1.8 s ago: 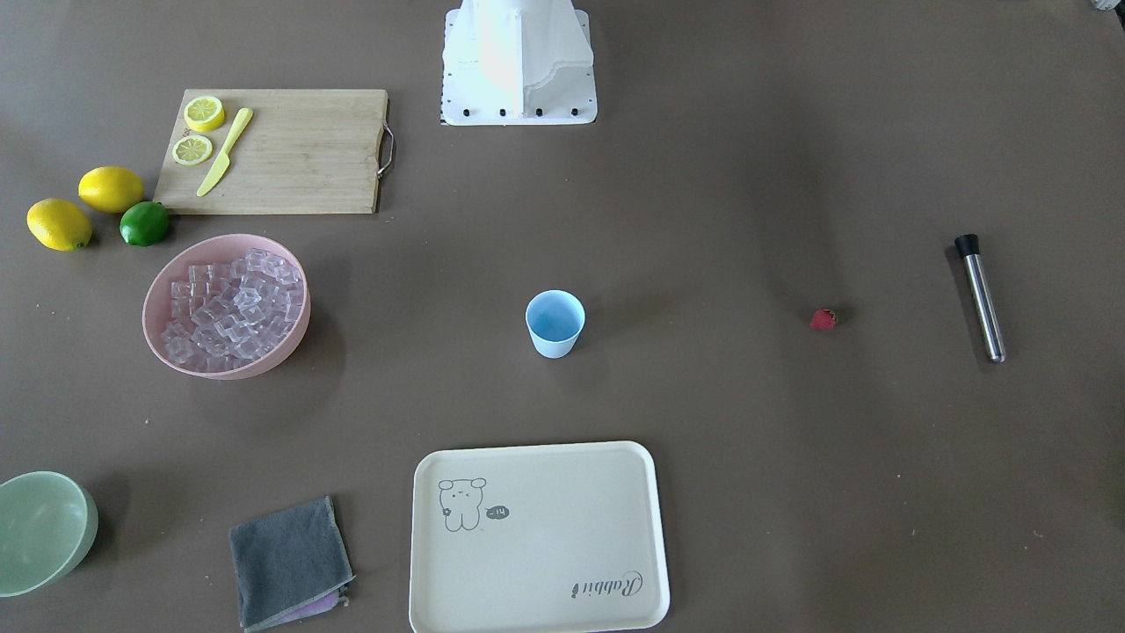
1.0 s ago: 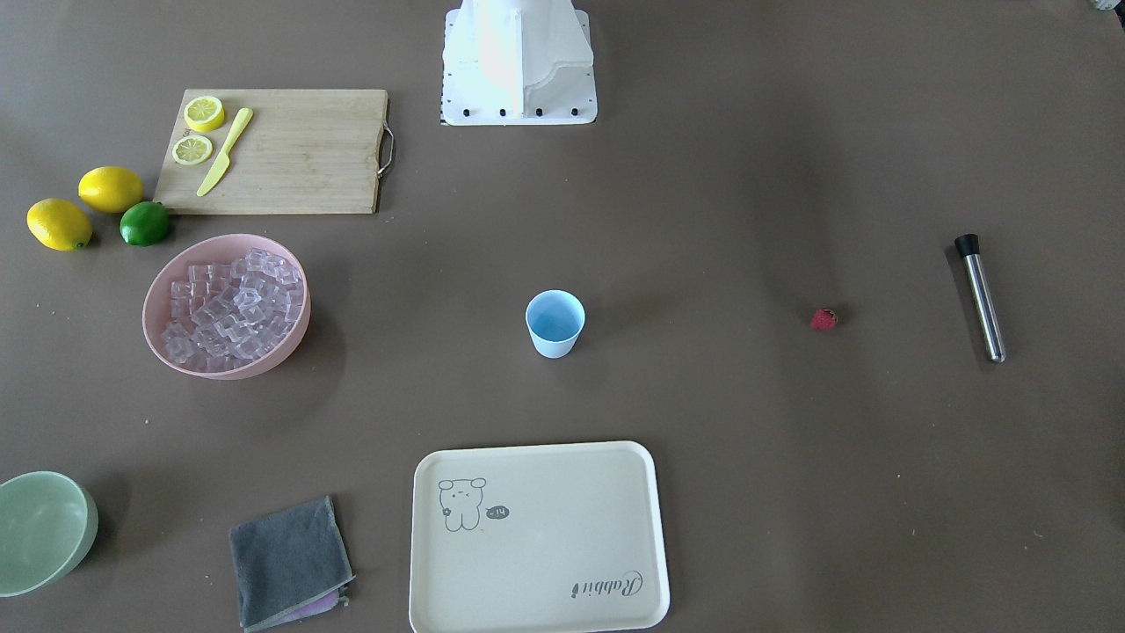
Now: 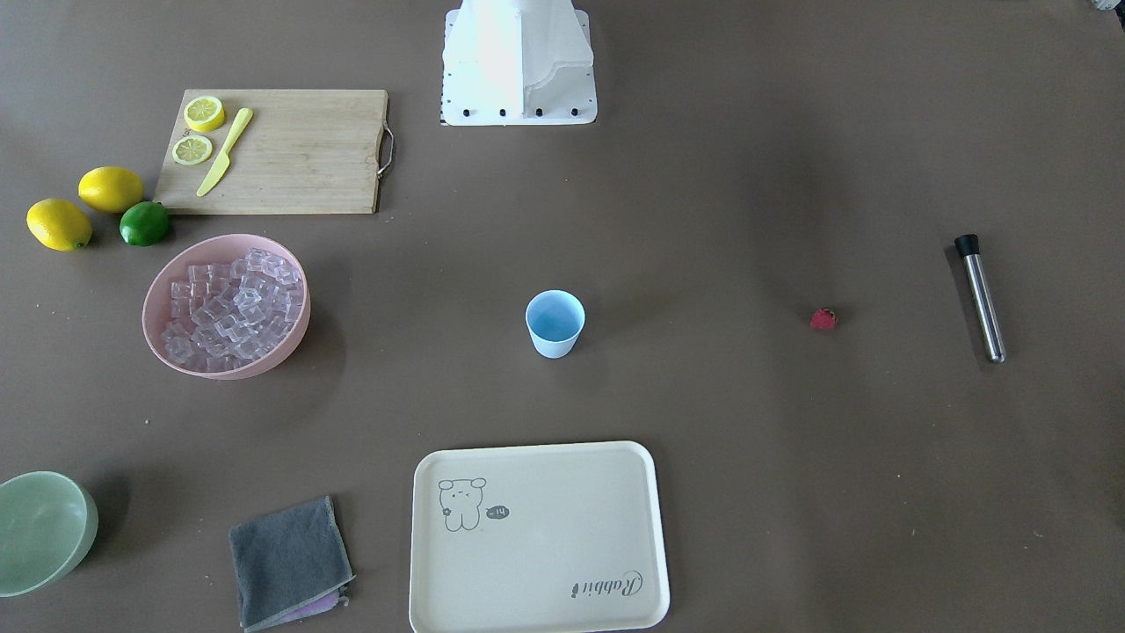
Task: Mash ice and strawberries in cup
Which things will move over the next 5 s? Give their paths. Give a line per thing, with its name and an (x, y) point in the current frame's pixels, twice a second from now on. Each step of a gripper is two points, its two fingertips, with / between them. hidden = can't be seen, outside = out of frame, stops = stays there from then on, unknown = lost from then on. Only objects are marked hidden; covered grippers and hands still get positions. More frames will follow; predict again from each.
clear ice cube: (246, 302) (246, 302) (246, 302) (246, 302) (246, 302) (246, 303) (245, 304) (245, 306) (297, 309) (418, 294) (524, 284)
robot's right gripper: outside (173, 290)/(92, 319) (240, 295)/(169, 315) (265, 292)/(201, 311) (269, 295)/(213, 312) (268, 298)/(222, 312) (262, 303)/(241, 310) (256, 306)/(237, 312) (303, 309)/(283, 315) (431, 295)/(411, 300) (547, 276)/(528, 281)

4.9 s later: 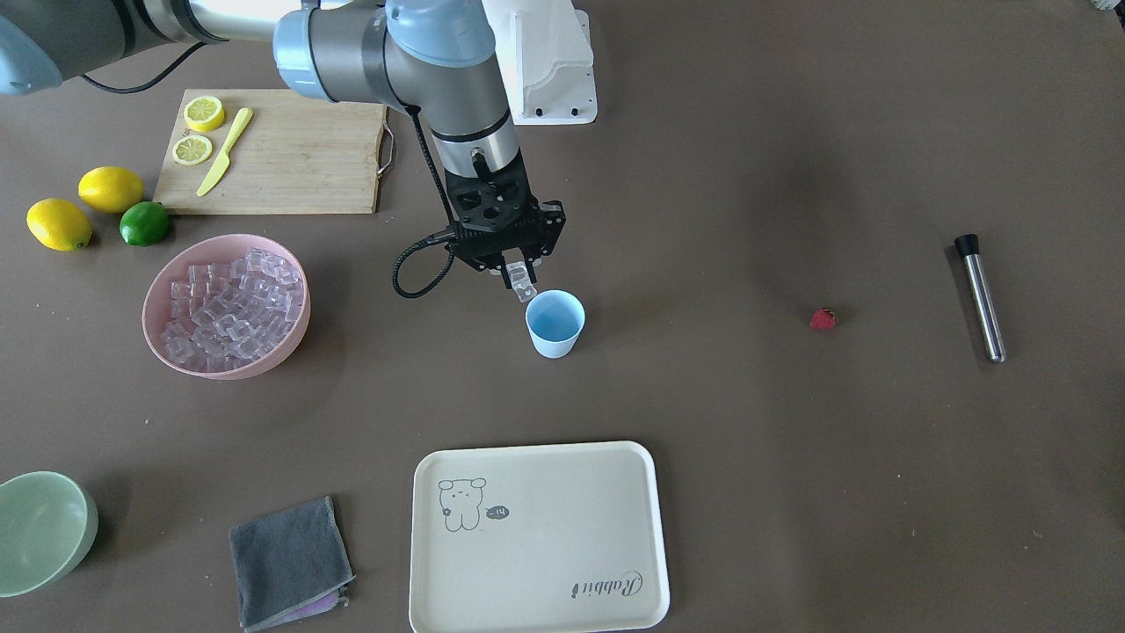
clear ice cube: (520, 281) (538, 292) (556, 303) (560, 323) stops
robot's right gripper: (529, 280)/(509, 285) (574, 294)/(555, 299) (575, 302)/(556, 306) (574, 301)/(548, 308) (545, 287)/(486, 302) (349, 292)/(287, 309) (257, 305)/(197, 319) (267, 307)/(215, 321) (258, 313)/(230, 321) (241, 321)/(236, 323) (259, 316)/(212, 330)

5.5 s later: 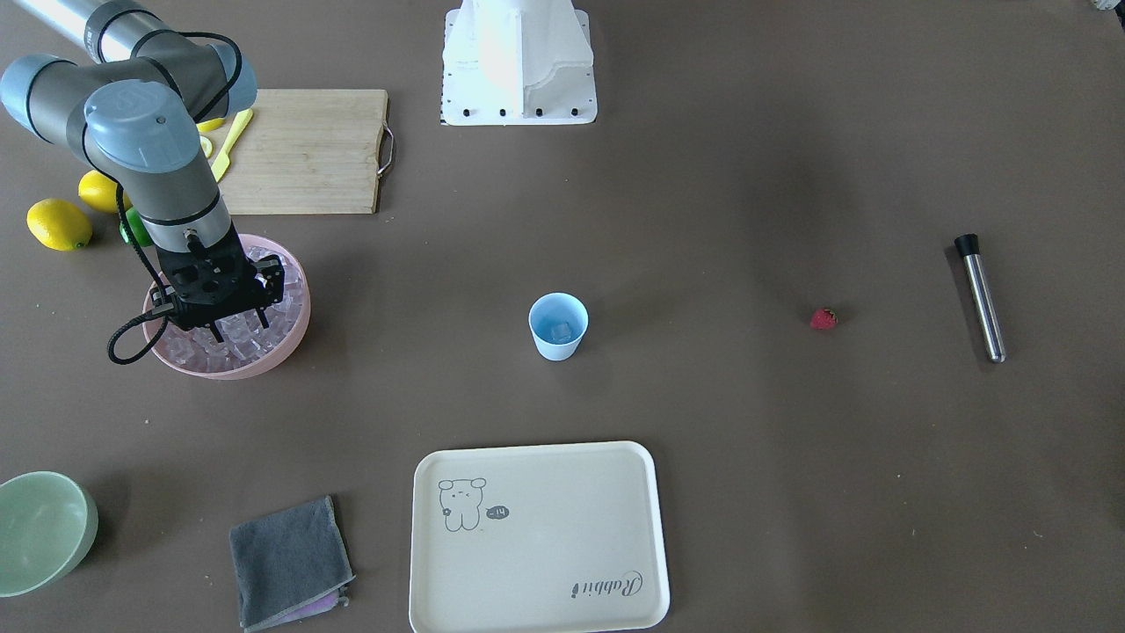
clear ice cube: (239, 332) (239, 332) (239, 332) (239, 332) (313, 317) (394, 300) (469, 287) (503, 301) (538, 316) (559, 331) (559, 331)
robot's right gripper: (264, 323)/(220, 337) (262, 331)/(228, 342) (258, 331)/(223, 342) (250, 333)/(230, 339) (260, 317)/(238, 324) (373, 291)/(353, 298) (505, 289)/(485, 294) (559, 301)/(540, 305) (565, 304)/(545, 309) (581, 294)/(527, 308) (509, 299)/(441, 318)

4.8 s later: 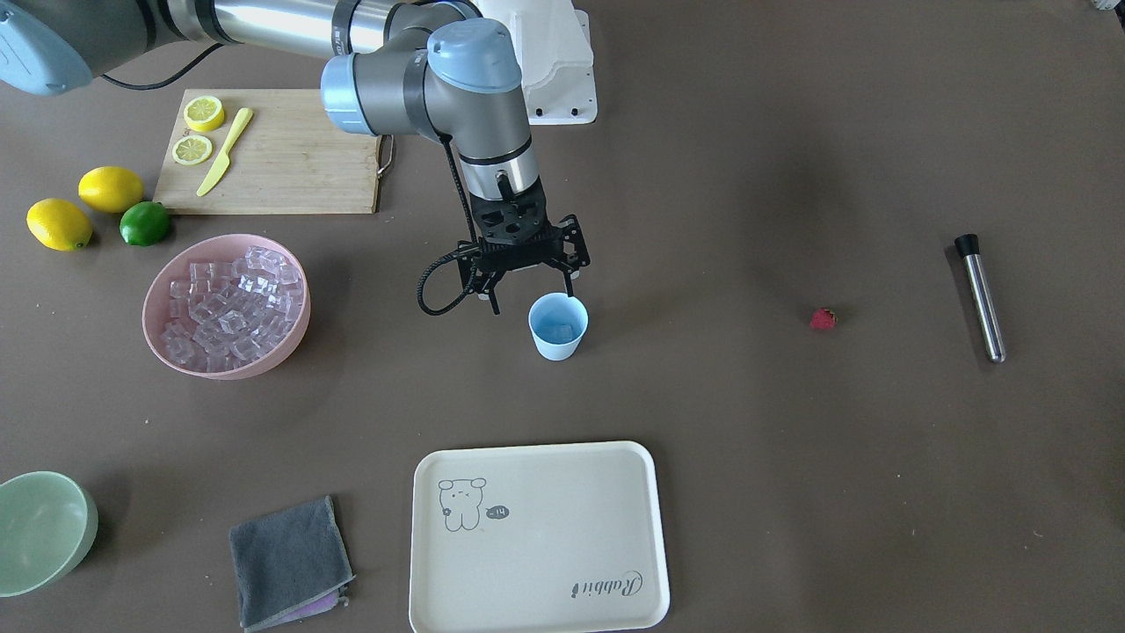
red strawberry: (823, 320) (823, 320) (823, 320) (823, 320) (823, 320) (823, 320) (823, 320) (823, 320) (823, 320) (769, 314) (708, 307)
robot's left gripper: outside outside/(1112, 242) (1056, 278)/(995, 274) (975, 295)/(914, 291) (958, 307)/(898, 302) (924, 321)/(866, 314) (857, 329)/(801, 325) (846, 327)/(796, 324) (843, 326)/(800, 323) (828, 325)/(808, 323) (761, 322)/(739, 322)
robot's right gripper: (569, 294)/(502, 310) (413, 301)/(342, 324) (195, 292)/(116, 323) outside outside outside outside outside outside stops

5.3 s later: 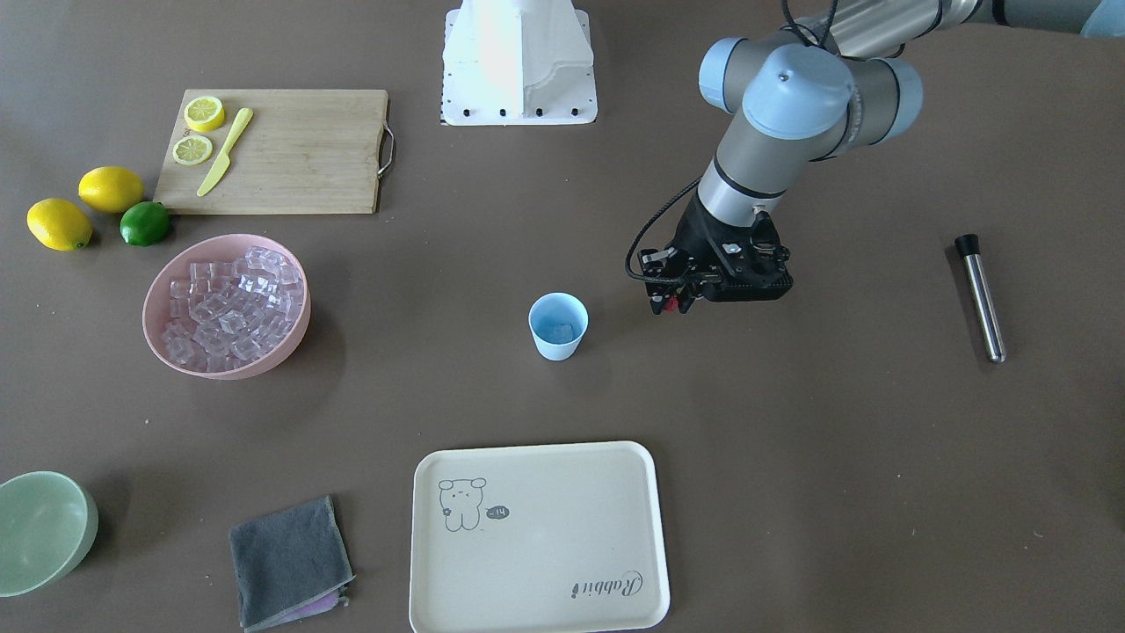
red strawberry: (670, 302) (629, 298) (589, 294) (558, 294) (559, 312) (561, 325) stops
robot's left gripper: (683, 309)/(661, 310) (583, 291)/(560, 292) (569, 295)/(546, 296) (569, 298)/(547, 299) (584, 300)/(544, 302) (696, 291)/(636, 297) (882, 296)/(825, 298) (1010, 304)/(955, 302) (1018, 308)/(969, 305) (998, 309)/(979, 308) (999, 309)/(977, 308)

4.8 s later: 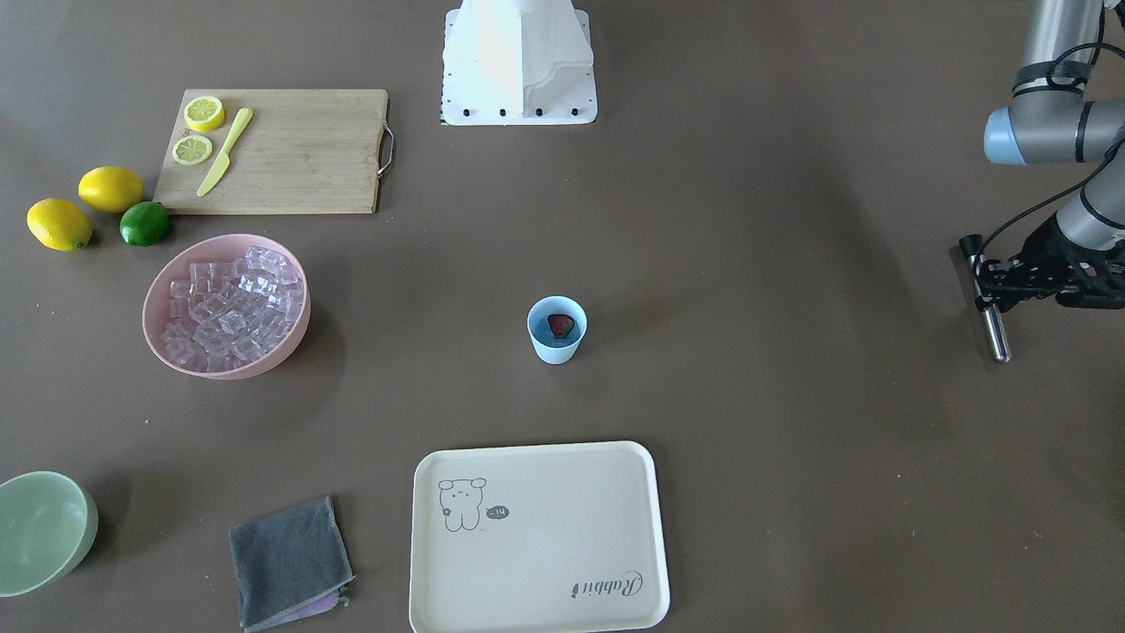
steel muddler with black tip: (986, 297) (984, 297) (981, 298) (976, 299) (936, 325) (894, 353) (789, 359) (594, 332) (551, 328) (562, 330) (562, 328)
robot's left gripper: (998, 309)/(979, 308) (1002, 309)/(972, 307) (988, 308)/(968, 307) (975, 313)/(959, 310) (1004, 347)/(984, 343) (1024, 385)/(997, 380) (739, 367)/(710, 364) (560, 337)/(533, 334) (558, 348)/(532, 344) (567, 341)/(543, 336) (561, 333)/(537, 329)

